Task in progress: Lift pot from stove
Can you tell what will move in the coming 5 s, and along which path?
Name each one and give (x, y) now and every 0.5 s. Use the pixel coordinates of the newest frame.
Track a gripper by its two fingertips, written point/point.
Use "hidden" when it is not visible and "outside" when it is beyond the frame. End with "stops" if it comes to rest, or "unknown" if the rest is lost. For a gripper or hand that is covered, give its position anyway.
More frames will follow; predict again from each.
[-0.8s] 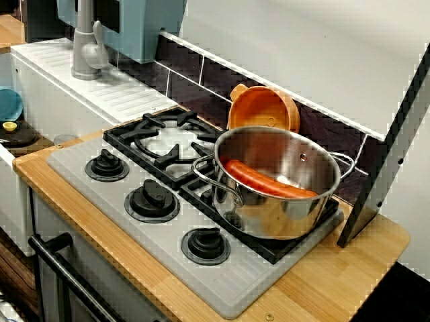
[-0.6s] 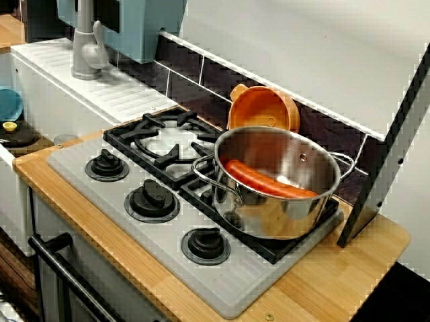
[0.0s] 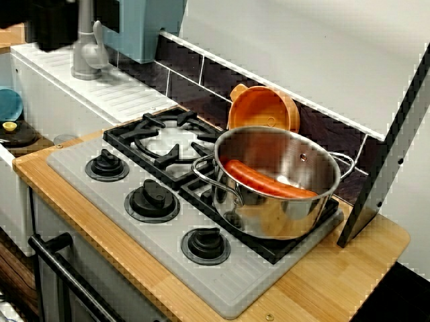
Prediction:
black robot gripper: (50, 49)/(1, 26) (131, 73)/(83, 52) (154, 89)/(116, 76) (176, 104)/(150, 99) (198, 119)/(183, 123) (208, 114)/(196, 117) (218, 110)/(209, 112) (221, 109)/(211, 113) (233, 110)/(220, 120) (249, 116)/(237, 124) (260, 114)/(249, 121)

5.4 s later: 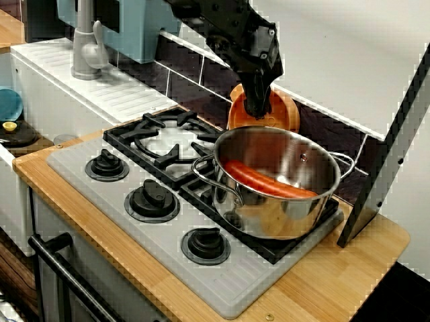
orange plastic pot: (264, 118) (264, 118) (264, 118) (265, 117) (265, 116) (255, 104) (243, 64) (232, 30) (225, 9) hidden hidden
black robot gripper: (268, 111)/(258, 117) (269, 108)/(259, 114) (269, 108)/(260, 114) (269, 103)/(260, 114) (265, 96)/(259, 113) (254, 82)/(249, 97) (237, 39)/(232, 49) outside outside outside outside

